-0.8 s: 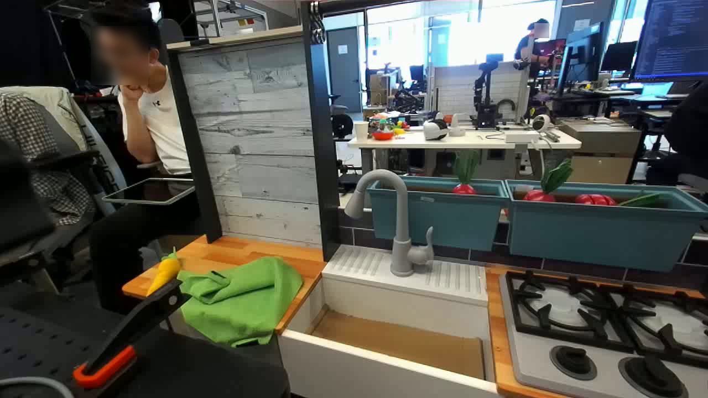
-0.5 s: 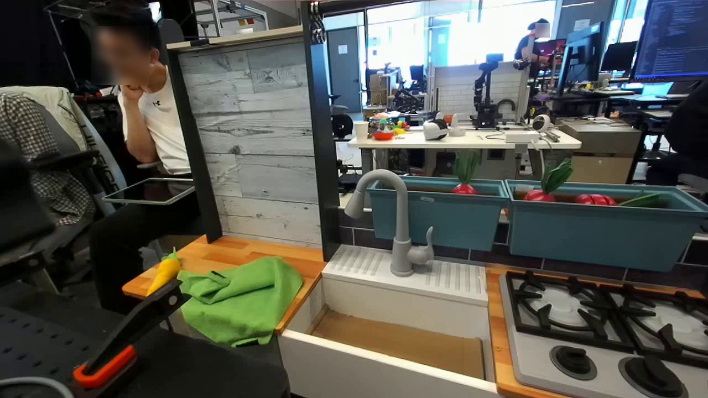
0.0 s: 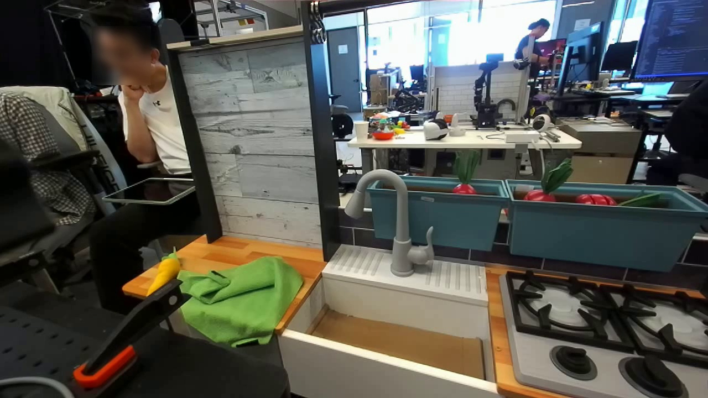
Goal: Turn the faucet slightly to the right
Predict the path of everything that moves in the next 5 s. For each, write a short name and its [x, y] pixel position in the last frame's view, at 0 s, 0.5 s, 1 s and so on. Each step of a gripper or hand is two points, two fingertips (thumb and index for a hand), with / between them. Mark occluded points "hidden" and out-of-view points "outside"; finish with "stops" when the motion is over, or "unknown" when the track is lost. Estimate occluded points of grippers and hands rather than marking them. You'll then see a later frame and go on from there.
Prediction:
gripper: outside [170, 46]/[130, 41] [242, 154]/[216, 139] [254, 162]/[229, 148] [282, 184]/[268, 170] [327, 209]/[321, 193] [346, 205]/[347, 190] [358, 199]/[361, 182] [358, 200]/[361, 183] [352, 191]/[353, 174] [350, 187]/[351, 170]

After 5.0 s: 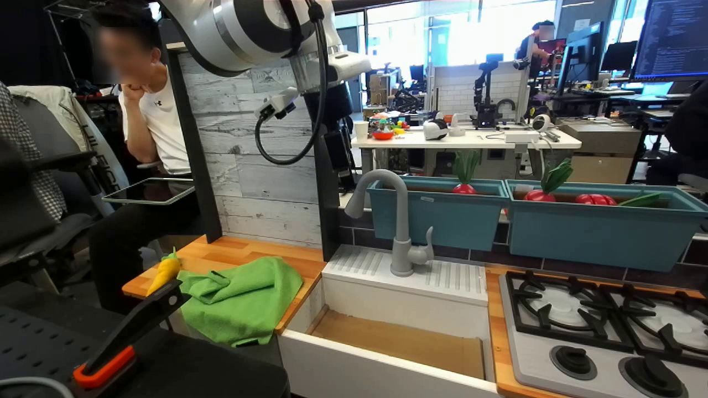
hand on the left: [135, 85]/[124, 81] [135, 85]/[124, 81] [135, 85]/[124, 81] [135, 85]/[124, 81] [135, 85]/[124, 81] [135, 85]/[124, 81] [135, 85]/[124, 81] [137, 87]/[126, 82] [136, 87]/[125, 83] [135, 85]/[124, 81] [151, 86]/[154, 89]
gripper: [350, 187]/[351, 170] [351, 203]/[352, 186] [353, 211]/[354, 194] [359, 211]/[360, 195] [361, 207]/[361, 201] [363, 209]/[361, 204] [369, 213]/[364, 208] [375, 215]/[369, 211] [383, 220]/[372, 213] [394, 229]/[368, 211] [385, 225]/[359, 208]

